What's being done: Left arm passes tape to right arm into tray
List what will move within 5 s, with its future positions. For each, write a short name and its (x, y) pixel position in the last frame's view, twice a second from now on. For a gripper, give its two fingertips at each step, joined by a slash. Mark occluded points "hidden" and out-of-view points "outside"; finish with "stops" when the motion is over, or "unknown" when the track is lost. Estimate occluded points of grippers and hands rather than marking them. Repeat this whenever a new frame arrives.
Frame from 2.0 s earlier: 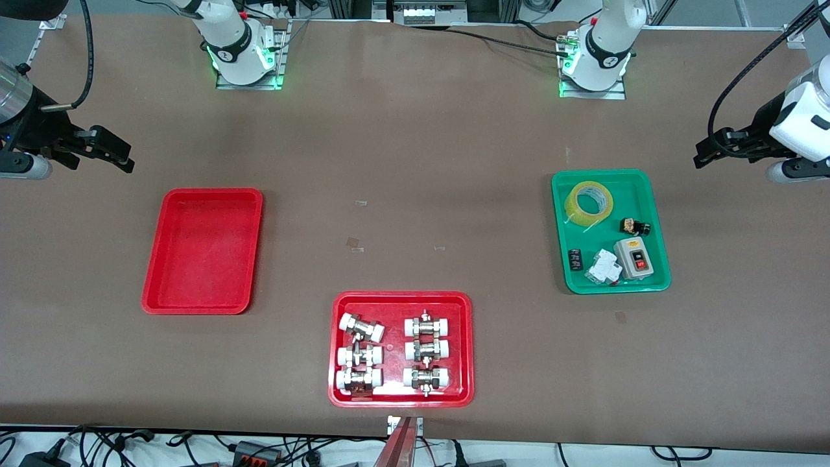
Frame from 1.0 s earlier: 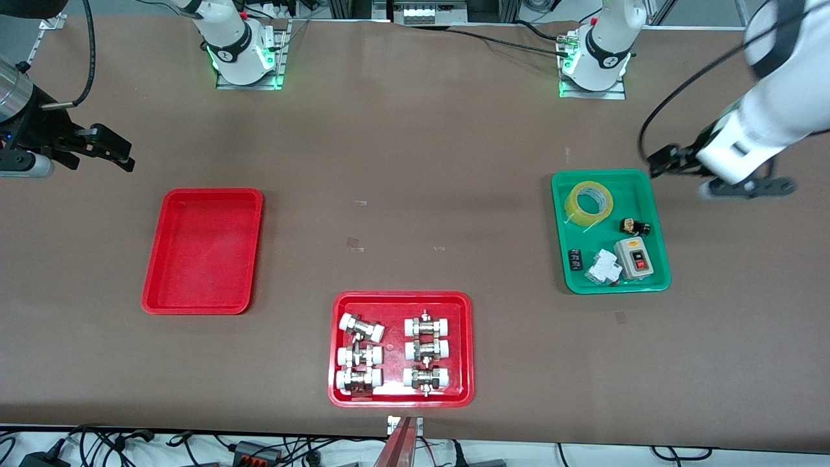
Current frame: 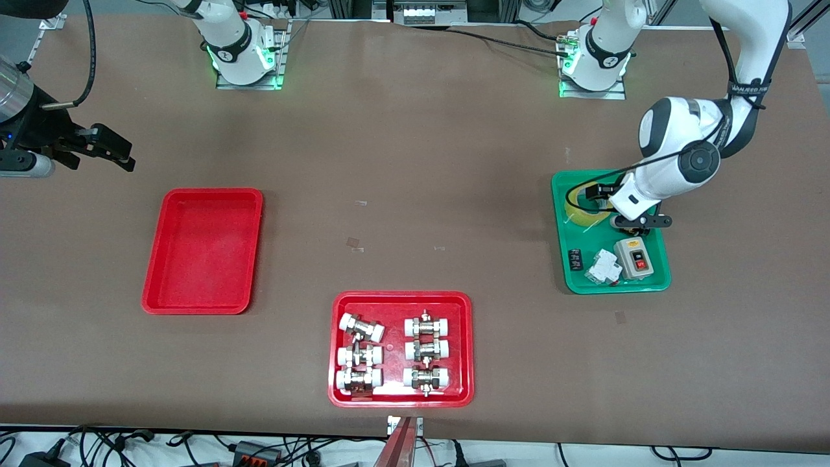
yellow tape roll: (589, 204) (589, 204) (589, 204) (593, 196) (576, 185) (511, 186) (440, 208) (407, 218) (371, 250) (364, 249) (363, 248)
robot's left gripper: (591, 198)/(625, 198) (592, 202)/(624, 200) (600, 203)/(610, 202) (608, 197)/(615, 196) (597, 184)/(607, 185) (522, 183)/(531, 183) (458, 203)/(466, 201) (423, 212)/(430, 209) (380, 240)/(385, 236) (373, 237)/(378, 232) (372, 236)/(377, 231)
robot's right gripper: (79, 165)/(130, 167) (79, 165)/(130, 167) (79, 165)/(130, 167) (79, 165)/(130, 167) (79, 165)/(130, 167) (86, 167)/(135, 169) (126, 160)/(169, 160) (208, 186)/(238, 180) (291, 222)/(319, 214) (313, 253)/(340, 244) (326, 255)/(354, 246)

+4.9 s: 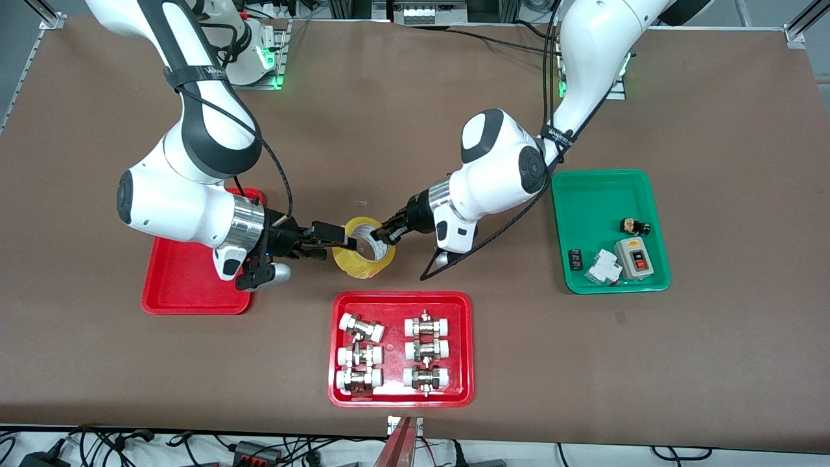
yellow tape roll: (363, 248) (364, 248) (362, 255) (333, 267) (252, 248) (223, 239) (218, 236) (209, 243) (204, 250) stops
robot's left gripper: (372, 236)/(377, 231) (372, 237)/(377, 232) (373, 250)/(387, 235) (472, 277)/(497, 251) (628, 204)/(673, 195) (652, 193)/(703, 191) (659, 165)/(712, 162) (647, 165)/(699, 164) stops
robot's right gripper: (325, 255)/(353, 246) (336, 256)/(354, 248) (335, 258)/(352, 251) (308, 265)/(323, 260) (228, 248)/(237, 241) (196, 237)/(203, 229) (198, 235)/(203, 226) (183, 247)/(197, 230) (154, 260)/(182, 240) (125, 234)/(166, 222) (120, 188)/(169, 182)

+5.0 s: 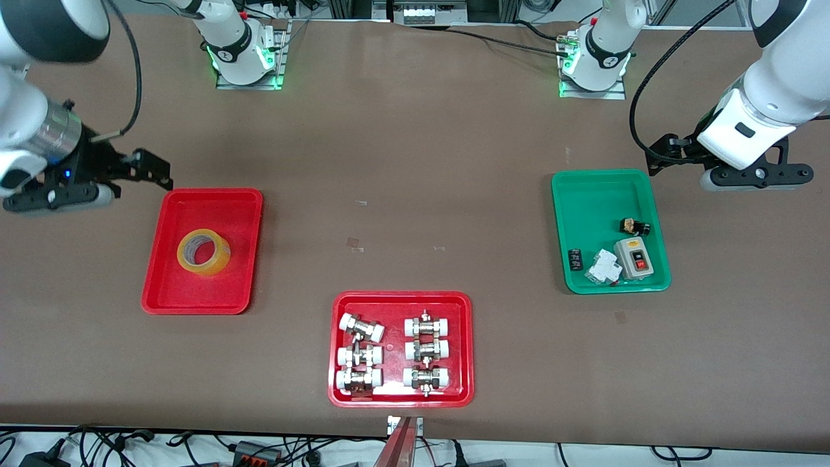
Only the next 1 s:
robot's right gripper: (120, 192)/(168, 186) (97, 153)/(150, 149) (79, 149)/(134, 147)

